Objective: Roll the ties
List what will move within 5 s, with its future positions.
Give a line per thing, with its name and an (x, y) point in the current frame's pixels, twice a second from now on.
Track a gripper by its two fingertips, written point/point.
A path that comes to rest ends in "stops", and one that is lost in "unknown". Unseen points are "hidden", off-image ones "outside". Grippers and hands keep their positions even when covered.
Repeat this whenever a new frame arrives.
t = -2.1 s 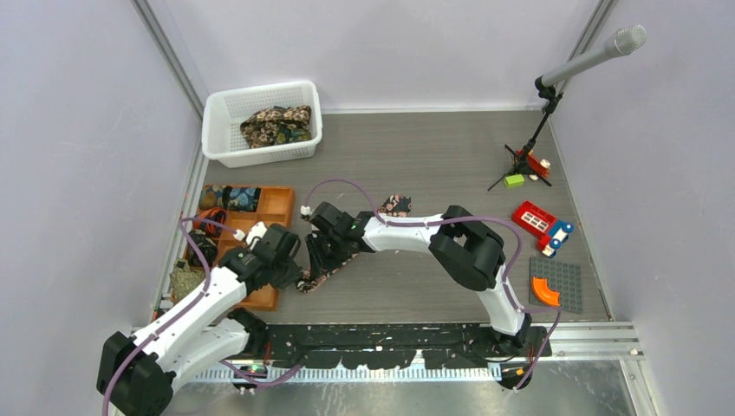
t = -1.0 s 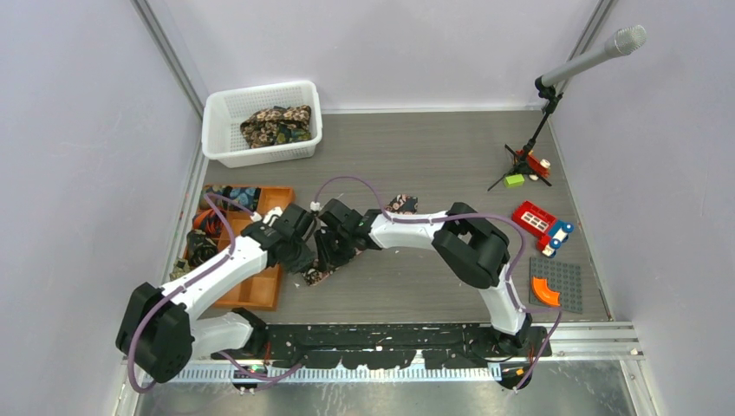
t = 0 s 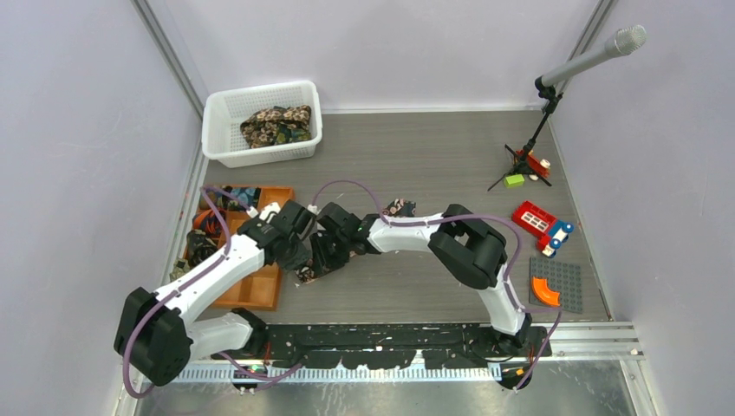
robot's left gripper: (299, 263)/(302, 261) (299, 266)/(302, 264) (301, 264)/(306, 262) (300, 262)/(320, 254) (303, 259)/(328, 248) (313, 258)/(337, 247) (319, 254)/(343, 242) (307, 246)/(334, 232) (282, 270)/(306, 260) (286, 283)/(307, 274) (292, 279)/(312, 269)
robot's right gripper: (313, 276)/(317, 275) (317, 275)/(321, 274) (335, 262)/(339, 261) (340, 262)/(344, 261) (339, 258)/(343, 257) (346, 259)/(350, 258) (347, 258)/(351, 256) (340, 258)/(348, 256) (322, 255)/(331, 254) (322, 259)/(329, 258) (324, 262)/(331, 260)

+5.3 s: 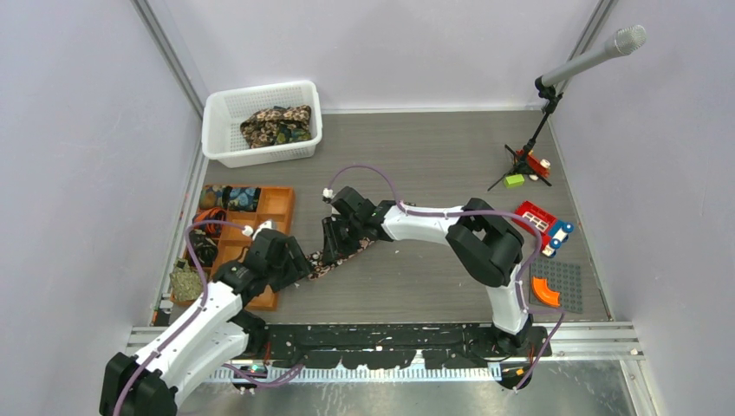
dark floral tie: (353, 245) (353, 245) (353, 245) (353, 245) (353, 245) (352, 247) (352, 250) (348, 253) (343, 257) stops
robot's left gripper: (294, 278)/(313, 268) (298, 275)/(317, 264) (298, 275)/(315, 264) (300, 274)/(316, 262) (301, 272)/(315, 261) (309, 268)/(316, 261) (310, 266)/(315, 262) (302, 274)/(308, 270) (297, 273)/(303, 268) (297, 269)/(303, 265) (303, 268)/(310, 264)
robot's right gripper: (324, 261)/(331, 260) (326, 260)/(332, 259) (326, 260)/(332, 258) (327, 260)/(333, 259) (327, 260)/(333, 259) (328, 260)/(334, 259) (327, 254)/(334, 253) (322, 261)/(327, 260) (317, 264)/(320, 263) (314, 267)/(316, 267) (315, 270)/(317, 270)

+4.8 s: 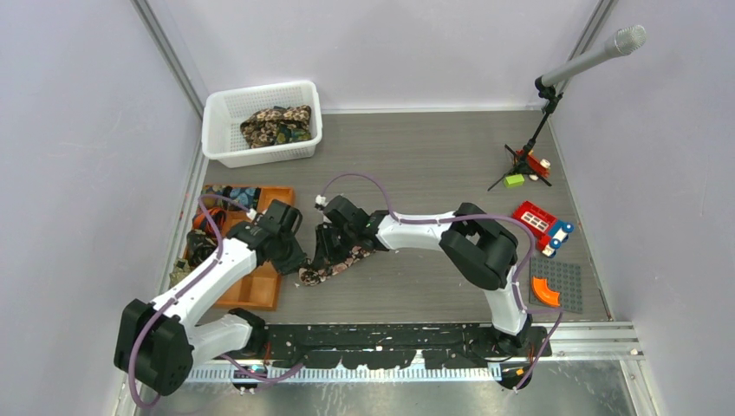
dark floral tie: (342, 260) (343, 260) (344, 258) (345, 256) (346, 255) (346, 255) (347, 255) (348, 255) (351, 254) stops
robot's left gripper: (299, 268)/(306, 265) (308, 266)/(315, 263) (316, 263)/(322, 260) (314, 261)/(330, 255) (311, 256)/(335, 246) (296, 247)/(325, 235) (270, 277)/(296, 264) (272, 282)/(297, 269) (287, 278)/(310, 266) (296, 274)/(318, 263) (302, 271)/(323, 260)
robot's right gripper: (314, 269)/(316, 269) (318, 271)/(320, 271) (328, 266)/(331, 266) (345, 254)/(348, 254) (347, 253)/(349, 253) (334, 252)/(345, 250) (316, 260)/(331, 254) (324, 262)/(332, 258) (332, 259)/(338, 257) stops

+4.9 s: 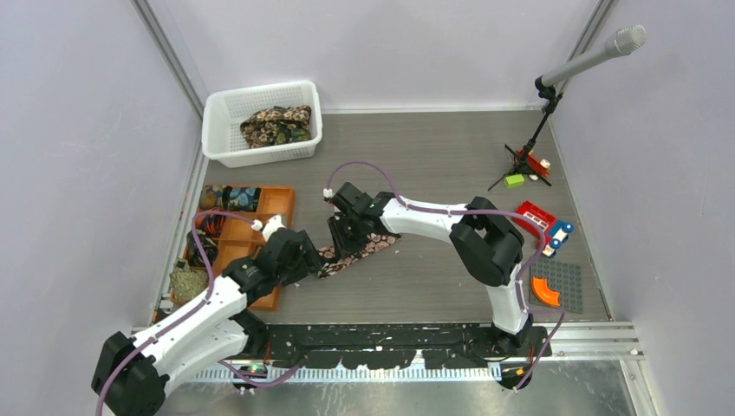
robot's left gripper: (301, 270)/(323, 260) (305, 269)/(325, 257) (311, 269)/(327, 258) (318, 264)/(325, 259) (315, 267)/(321, 262) (311, 270)/(317, 266) (311, 269)/(317, 265) (316, 265)/(323, 262) (311, 271)/(325, 264) (290, 287)/(310, 275) (293, 252)/(308, 247)
robot's right gripper: (337, 259)/(343, 256) (337, 259)/(343, 257) (338, 258)/(344, 256) (337, 259)/(344, 257) (331, 255)/(340, 252) (325, 260)/(331, 259) (325, 265)/(330, 264) (326, 266)/(330, 265) (328, 264)/(336, 263) (336, 270)/(344, 268) (336, 301)/(339, 300)

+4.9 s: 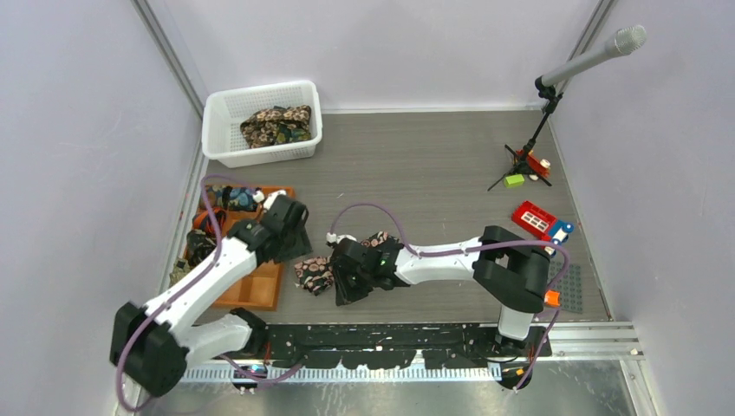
robot's left gripper: (291, 254)/(307, 249) (300, 255)/(314, 252) (303, 266)/(316, 263) (303, 270)/(317, 264) (300, 270)/(316, 261) (289, 253)/(316, 239) (275, 272)/(301, 257) (280, 285)/(302, 270) (283, 291)/(303, 276) (286, 289)/(305, 275) (291, 286)/(310, 271)
robot's right gripper: (338, 302)/(342, 300) (327, 295)/(328, 295) (324, 287)/(324, 287) (319, 283)/(320, 283) (317, 284)/(317, 284) (326, 289)/(333, 285) (315, 258)/(328, 252) (322, 273)/(332, 269) (320, 267)/(332, 262) (320, 266)/(328, 263) (326, 264)/(331, 263)

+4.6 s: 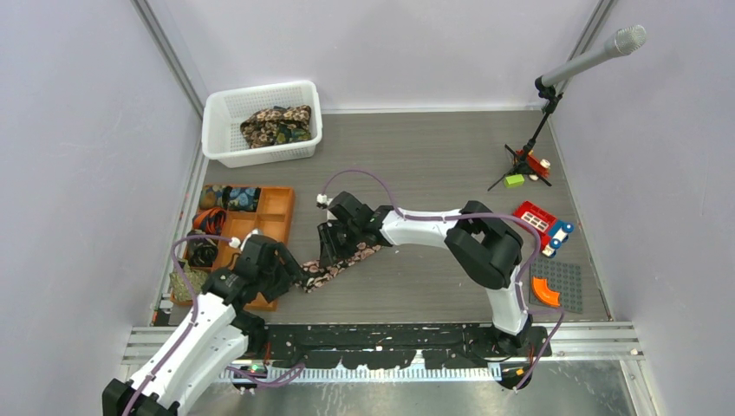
robot's left gripper: (287, 289)/(306, 274) (293, 286)/(311, 271) (301, 283)/(317, 270) (307, 278)/(317, 270) (307, 275)/(316, 268) (303, 276)/(312, 270) (301, 275)/(311, 270) (300, 276)/(310, 271) (297, 275)/(307, 273) (302, 270)/(312, 269) (306, 266)/(316, 267)
robot's right gripper: (322, 265)/(328, 262) (326, 264)/(331, 263) (325, 264)/(330, 263) (326, 263)/(332, 262) (335, 246)/(342, 245) (322, 263)/(327, 262) (314, 270)/(318, 269) (313, 272)/(316, 271) (309, 273)/(312, 273) (331, 270)/(334, 270) (367, 251)/(370, 251)

